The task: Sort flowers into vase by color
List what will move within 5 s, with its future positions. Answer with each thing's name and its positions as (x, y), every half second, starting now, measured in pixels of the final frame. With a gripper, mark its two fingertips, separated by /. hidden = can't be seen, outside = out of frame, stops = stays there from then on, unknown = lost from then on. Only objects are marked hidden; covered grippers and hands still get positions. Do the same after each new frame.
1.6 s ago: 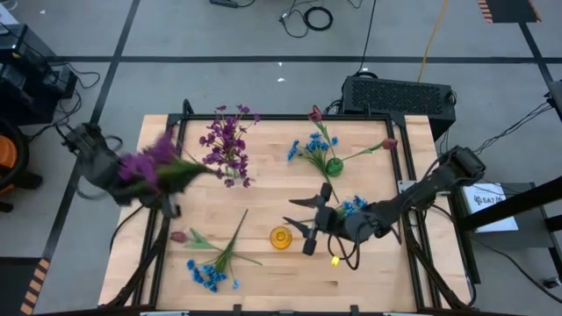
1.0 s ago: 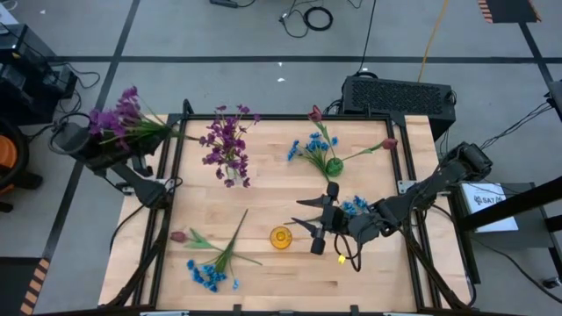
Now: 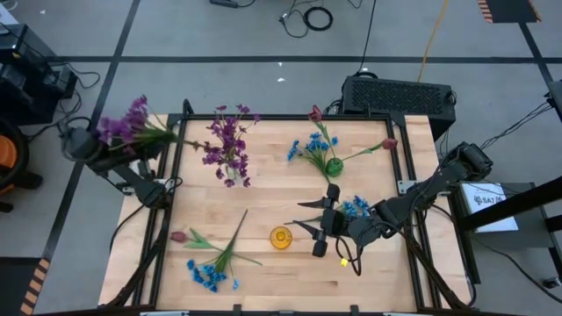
purple flower bunch: (139, 129) (137, 130) (135, 130) (133, 127) (144, 131) (160, 142) (166, 147) (168, 147) (172, 148) (176, 149) (182, 150)
robot's left gripper: (176, 134)/(177, 136) (187, 143)/(187, 145) (179, 132)/(180, 134) (170, 124)/(171, 126) (174, 132)/(174, 134) (190, 148)/(190, 150) (194, 150)/(195, 151) (194, 147)/(195, 149) (198, 148)/(199, 150) (203, 151)/(204, 153) (206, 151)/(207, 152)

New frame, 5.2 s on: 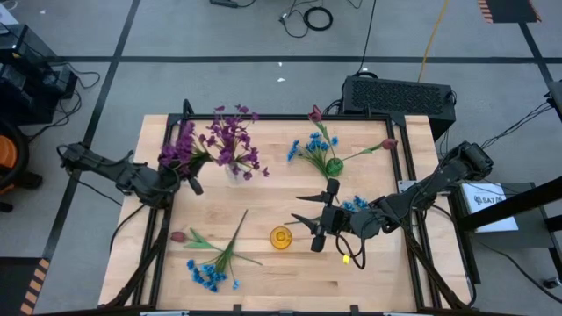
purple flower bunch: (186, 151) (197, 152) (201, 153) (203, 152) (204, 152) (207, 152) (211, 151) (214, 150) stops
robot's left gripper: (209, 153)/(210, 154) (214, 154)/(216, 155) (214, 150)/(220, 156) (212, 152)/(221, 164) (208, 155)/(216, 165) (214, 158)/(215, 158) (217, 158)/(219, 160) (213, 155)/(222, 165) (205, 164)/(212, 179) (215, 187)/(216, 204) (228, 202)/(228, 221)
robot's right gripper: (292, 213)/(296, 197) (292, 213)/(296, 197) (292, 213)/(296, 197) (292, 213)/(297, 198) (293, 216)/(297, 200) (293, 216)/(297, 200) (293, 216)/(297, 200) (293, 215)/(297, 200) (293, 216)/(297, 201) (306, 214)/(310, 198) (318, 216)/(322, 201)

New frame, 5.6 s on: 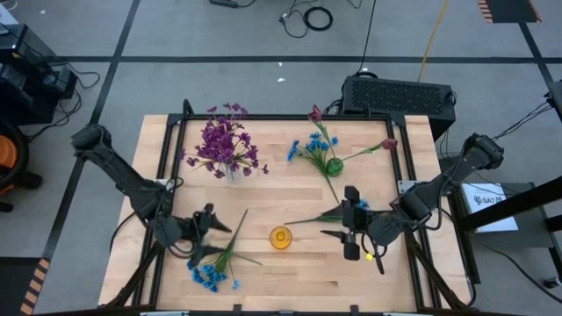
red tulip: (206, 245) (206, 245) (206, 245) (208, 244) (205, 240) (198, 232) (211, 225) (237, 219) (243, 218) (244, 218) (253, 218)
blue flower bunch: (218, 262) (218, 262) (218, 262) (221, 260) (234, 255) (253, 246) (261, 242) stops
robot's left gripper: (233, 231)/(229, 250) (213, 243)/(211, 260) (208, 236)/(206, 250) (211, 241)/(209, 248) (210, 240)/(210, 241) (198, 230)/(198, 231) (205, 230)/(205, 231) (239, 219)/(239, 219) (247, 220)/(247, 221) (251, 219)/(251, 220) (251, 217)/(251, 219)
robot's right gripper: (321, 231)/(322, 215) (321, 230)/(322, 215) (321, 230)/(322, 215) (321, 230)/(322, 215) (321, 230)/(322, 215) (319, 231)/(320, 216) (299, 236)/(299, 220) (282, 239)/(282, 222) (275, 227)/(277, 212) (276, 221)/(277, 212) (277, 217)/(277, 217)

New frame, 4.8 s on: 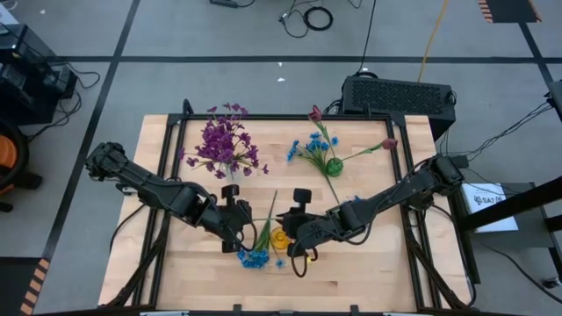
red tulip: (245, 219) (266, 216) (287, 214) (293, 210) (295, 207) (298, 203) (292, 209) (295, 211) (301, 212) (304, 213) (306, 215)
robot's left gripper: (251, 219)/(251, 220) (253, 214)/(253, 223) (255, 212)/(256, 227) (249, 213)/(253, 229) (304, 209)/(306, 225) (313, 201)/(315, 217) (314, 206)/(315, 218) (317, 203)/(317, 205) (318, 207)/(318, 209) (318, 211)/(318, 212) (317, 212)/(317, 214)
robot's right gripper: (276, 218)/(277, 215) (280, 216)/(280, 216) (318, 219)/(318, 219) (356, 202)/(356, 202) (352, 204)/(352, 204) (336, 215)/(336, 215) (328, 211)/(328, 211) (333, 216)/(334, 208) (335, 223)/(339, 203) (312, 223)/(317, 206) (305, 219)/(308, 207)

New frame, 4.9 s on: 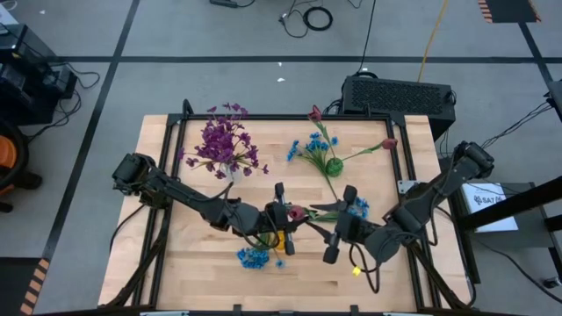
red tulip: (306, 215) (308, 215) (318, 206) (327, 161) (341, 144) (343, 148) (343, 150) (342, 149) (338, 149) (335, 149) (333, 151)
robot's left gripper: (317, 212)/(317, 213) (317, 214)/(317, 216) (313, 213)/(315, 227) (299, 211)/(306, 231) (289, 194)/(295, 215) (288, 190)/(294, 210) (291, 188)/(297, 208) stops
robot's right gripper: (305, 219)/(310, 206) (305, 212)/(306, 211) (312, 206)/(312, 206) (329, 157)/(329, 157) (331, 140)/(331, 140) (335, 150)/(335, 150) (337, 145)/(337, 145) (336, 145)/(336, 145) (334, 146)/(334, 146) (331, 148)/(332, 145) (330, 152)/(335, 143)

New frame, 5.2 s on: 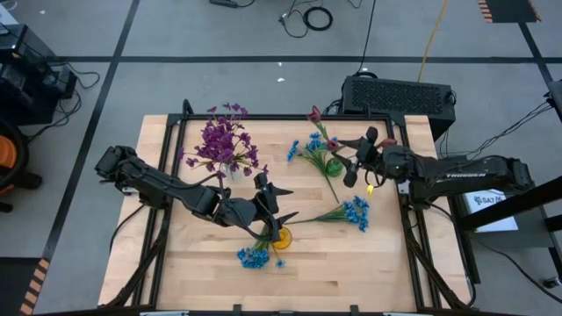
blue flower bunch: (341, 214) (341, 214) (341, 214) (341, 214) (341, 214) (341, 214) (341, 214) (341, 220) (342, 226) stops
robot's left gripper: (293, 191)/(298, 211) (293, 191)/(298, 211) (292, 192)/(296, 212) (290, 202)/(293, 221) (287, 208)/(290, 228) (287, 212)/(289, 232) (286, 213)/(288, 232) (286, 213)/(288, 232) (298, 204)/(302, 223) (319, 217)/(320, 237) (323, 218)/(323, 241)
robot's right gripper: (331, 152)/(337, 142) (339, 156)/(344, 145) (347, 174)/(349, 163) (349, 198)/(351, 187) (353, 216)/(356, 206) (348, 226)/(351, 215) (337, 226)/(340, 216) (338, 221)/(340, 216) (346, 227)/(346, 226) (340, 238)/(340, 238) (341, 239)/(341, 239)

